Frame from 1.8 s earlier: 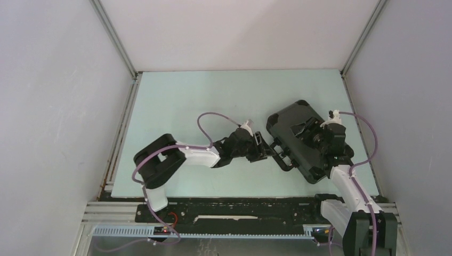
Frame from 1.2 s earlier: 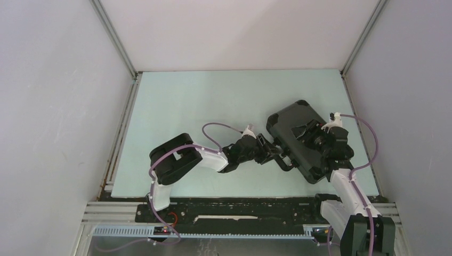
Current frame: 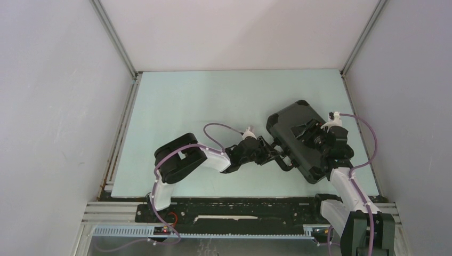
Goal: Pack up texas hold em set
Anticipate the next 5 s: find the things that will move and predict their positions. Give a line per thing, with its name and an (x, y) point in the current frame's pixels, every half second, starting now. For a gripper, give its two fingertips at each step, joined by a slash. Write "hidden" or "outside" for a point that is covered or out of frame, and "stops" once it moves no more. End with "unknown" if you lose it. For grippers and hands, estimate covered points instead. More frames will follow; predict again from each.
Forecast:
robot's left gripper: (276, 157)/(281, 153) (279, 157)/(282, 154) (285, 151)/(286, 150) (288, 147)/(289, 146) (282, 145)/(290, 142) (275, 157)/(282, 153) (274, 157)/(279, 153) (276, 158)/(279, 155) (285, 150)/(288, 148) stops

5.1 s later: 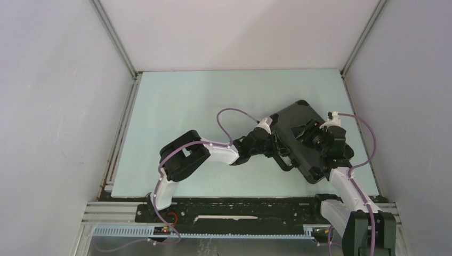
robot's left gripper: (287, 151)/(290, 150) (288, 150)/(290, 150) (295, 137)/(296, 137) (284, 152)/(284, 152) (282, 154)/(282, 154) (282, 155)/(282, 155) (283, 156)/(283, 156) (287, 160)/(287, 160) (280, 151)/(280, 151) stops

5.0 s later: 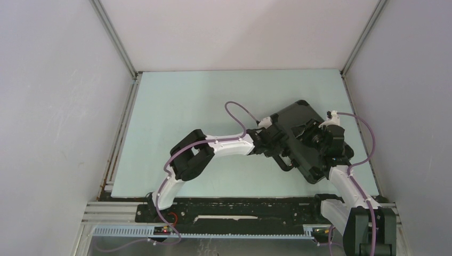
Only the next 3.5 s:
robot's left gripper: (280, 152)/(280, 152) (282, 152)/(282, 152) (283, 154)/(283, 154) (282, 155)/(282, 155) (281, 155)/(281, 155) (281, 153)/(281, 153) (280, 151)/(280, 151) (262, 122)/(263, 122)
robot's right gripper: (291, 129)/(299, 133) (291, 129)/(299, 133) (291, 129)/(299, 133) (291, 129)/(299, 133) (291, 129)/(299, 133) (290, 129)/(298, 133) (290, 129)/(298, 133) (278, 137)/(288, 140)

